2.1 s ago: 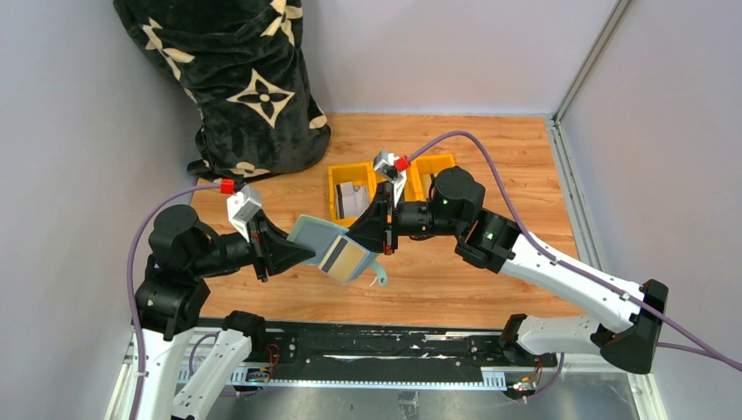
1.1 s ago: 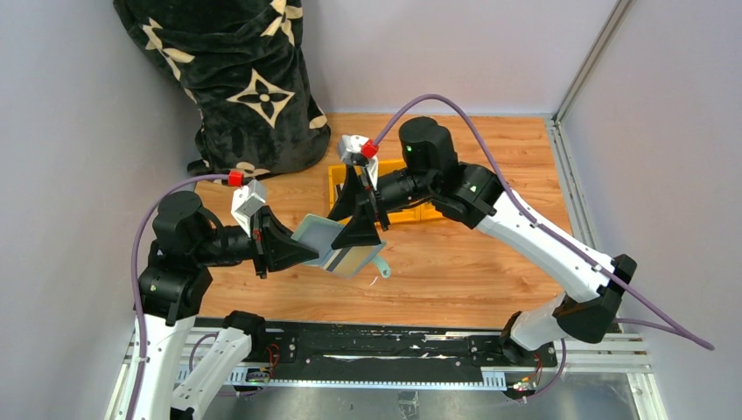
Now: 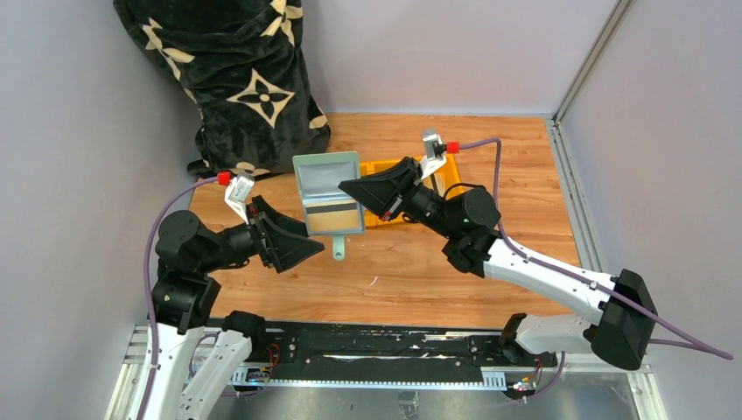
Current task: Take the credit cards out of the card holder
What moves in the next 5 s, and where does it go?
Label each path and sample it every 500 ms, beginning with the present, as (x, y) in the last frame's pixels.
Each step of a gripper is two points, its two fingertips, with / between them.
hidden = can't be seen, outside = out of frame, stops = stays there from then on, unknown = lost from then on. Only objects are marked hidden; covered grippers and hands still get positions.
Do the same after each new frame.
pale green card holder: (329, 194) (323, 197) (325, 214) (329, 226) (325, 224) (325, 213) (328, 207) (336, 209) (335, 209) (337, 214) (335, 216)
gold card with black stripe: (332, 217) (323, 219) (322, 231) (322, 241) (317, 238) (314, 227) (315, 219) (325, 218) (325, 216) (327, 218) (327, 222)
robot's left gripper: (317, 231)/(323, 245) (322, 225)/(324, 230) (320, 237)/(320, 237) (317, 254)/(317, 254) (311, 240)/(323, 267) (315, 231)/(323, 251) (324, 233)/(325, 246) (325, 234)/(325, 235) (323, 231)/(324, 233) (325, 235)/(325, 237) (325, 239)/(326, 240)
robot's right gripper: (341, 182)/(341, 182) (333, 185)/(333, 185) (326, 194)/(330, 178) (337, 214)/(337, 212) (338, 213)/(338, 213) (345, 194)/(345, 194) (352, 194)/(352, 194) (363, 201)/(362, 200) (396, 185)/(399, 172) (345, 219)/(347, 208) (340, 227)/(339, 220)

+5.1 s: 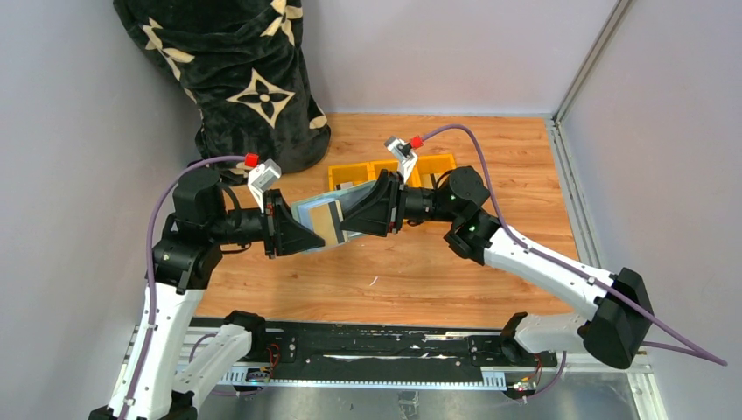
pale green card holder: (335, 216) (331, 225) (327, 237) (325, 236) (324, 231) (326, 230) (328, 230) (328, 231) (326, 234) (326, 236) (326, 240)
gold card with black stripe: (327, 223) (322, 232) (323, 241) (330, 242) (332, 238) (349, 222) (381, 196) (431, 181) (433, 187) (432, 190) (436, 194)
robot's left gripper: (325, 240)/(326, 241) (328, 236)/(327, 251) (328, 246)/(324, 258) (325, 252)/(324, 254) (326, 243)/(326, 244) (329, 240)/(329, 240) (327, 241)/(327, 241) (324, 239)/(324, 240) (322, 241)/(322, 242) stops
robot's right gripper: (339, 227)/(338, 221) (330, 230)/(330, 230) (335, 234)/(335, 234) (343, 235)/(343, 235) (339, 239)/(336, 235) (348, 230)/(348, 230) (394, 191)/(394, 191) (436, 184)/(436, 184) (440, 183)/(440, 183) (435, 186)/(443, 187) (386, 156)/(400, 149)

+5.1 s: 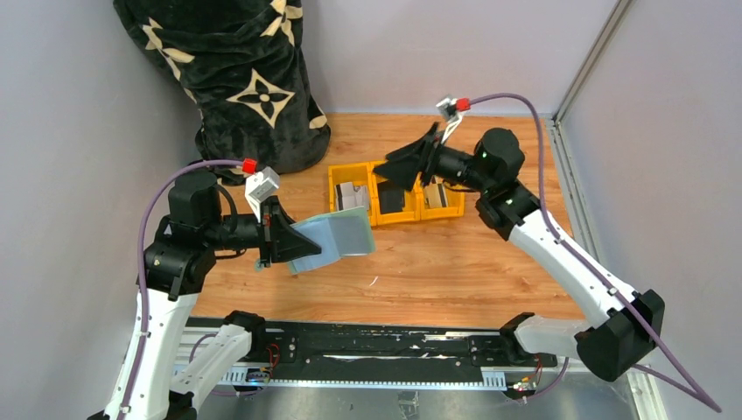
pale green card holder: (326, 240) (325, 241) (326, 241) (335, 232) (339, 230) (337, 231) (332, 224) (325, 212) (316, 214) (327, 218) (335, 222)
silver patterned card: hidden hidden hidden hidden hidden (319, 230) (316, 224) (310, 214) (312, 216) (320, 221) (325, 225)
robot's left gripper: (321, 247)/(322, 248) (321, 248)/(321, 248) (321, 247)/(322, 248) (320, 242)/(322, 258) (319, 250)/(320, 255) (317, 243)/(317, 243) (312, 232)/(312, 232) (308, 226)/(308, 226) (309, 228)/(309, 228) (312, 231)/(312, 231) (313, 231)/(320, 253)
robot's right gripper: (375, 168)/(385, 157) (359, 236)/(352, 218) (337, 253)/(338, 235) (352, 224)/(352, 224) (351, 224)/(351, 224) (348, 230)/(348, 230) (343, 245)/(350, 223) (343, 246)/(357, 218) (319, 249)/(340, 216) (355, 210)/(355, 210) (368, 211)/(368, 211)

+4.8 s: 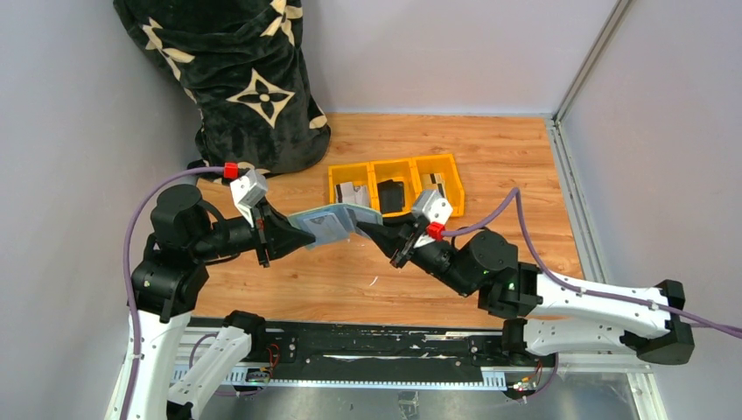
robot's left gripper: (314, 235)/(314, 235) (316, 236)/(322, 261) (321, 238)/(324, 256) (322, 245)/(323, 247) (322, 242)/(322, 243) (322, 232)/(322, 233) (325, 240)/(325, 241) (326, 238)/(326, 239) (326, 242)/(327, 246) stops
robot's right gripper: (361, 217)/(361, 217) (358, 213)/(358, 212) (358, 221)/(358, 221) (356, 232)/(357, 232) (377, 208)/(384, 202) (374, 206)/(376, 198) (347, 232)/(348, 225) (341, 239)/(341, 236) (338, 237)/(338, 237) (346, 243)/(346, 243) (345, 243)/(342, 239)

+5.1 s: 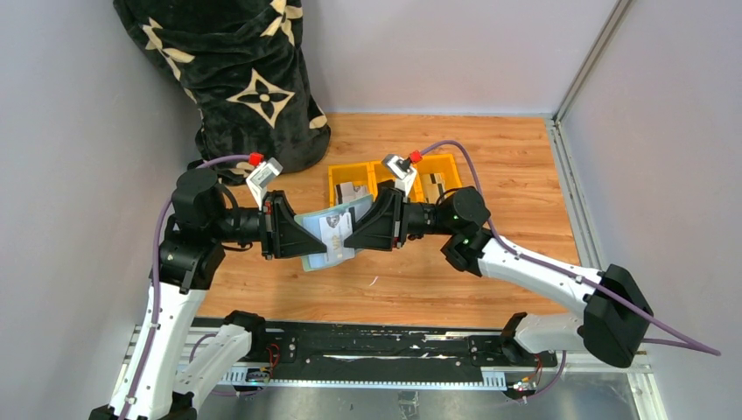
silver patterned card: (337, 234) (373, 221) (406, 197) (379, 194) (351, 193) (350, 196) stops
robot's left gripper: (326, 247)/(326, 248) (326, 247)/(326, 248) (324, 249)/(324, 250) (322, 250)/(322, 252) (317, 255)/(317, 257) (315, 258)/(314, 260) (313, 261)/(313, 263) (313, 262)/(313, 264) (314, 261)/(314, 263) (319, 249)/(319, 250) (315, 237)/(316, 239)
robot's right gripper: (344, 242)/(341, 239) (374, 221)/(374, 221) (413, 196)/(413, 196) (381, 190)/(381, 190) (352, 194)/(352, 194) (346, 192)/(349, 192) (345, 190)/(359, 188) (383, 198)/(382, 188) (392, 231)/(383, 204) (337, 254)/(340, 229) (332, 239)/(332, 239)

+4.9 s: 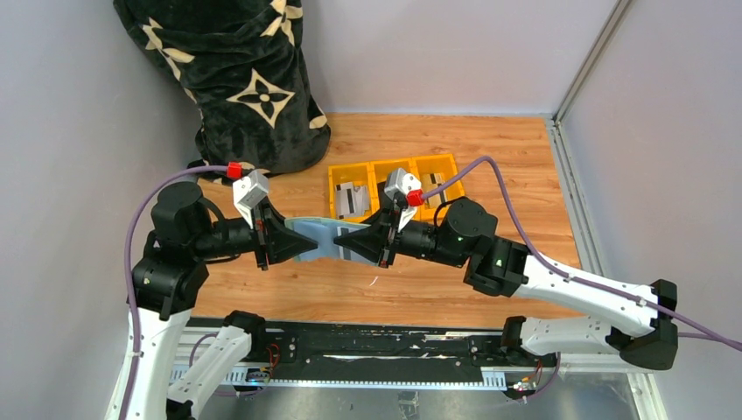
pale green card holder: (330, 239) (321, 245) (314, 248) (321, 247) (325, 248) (319, 253) (321, 275) (320, 266) (323, 251) (336, 266) (345, 278)
robot's left gripper: (316, 240)/(317, 241) (309, 227)/(320, 247) (298, 229)/(306, 266) (311, 260)/(311, 260) (310, 254)/(310, 254) (305, 236)/(311, 280) (317, 248)/(318, 265) (320, 260)/(320, 260) (321, 241)/(321, 241) (317, 239)/(322, 267) (325, 263)/(325, 275)
robot's right gripper: (334, 238)/(335, 238) (320, 242)/(320, 241) (318, 247)/(318, 246) (322, 271)/(322, 264) (346, 241)/(346, 233) (337, 235)/(337, 235) (329, 268)/(329, 268) (325, 273)/(325, 257) (330, 234)/(329, 233) (331, 220)/(331, 220) (331, 274)/(331, 274)

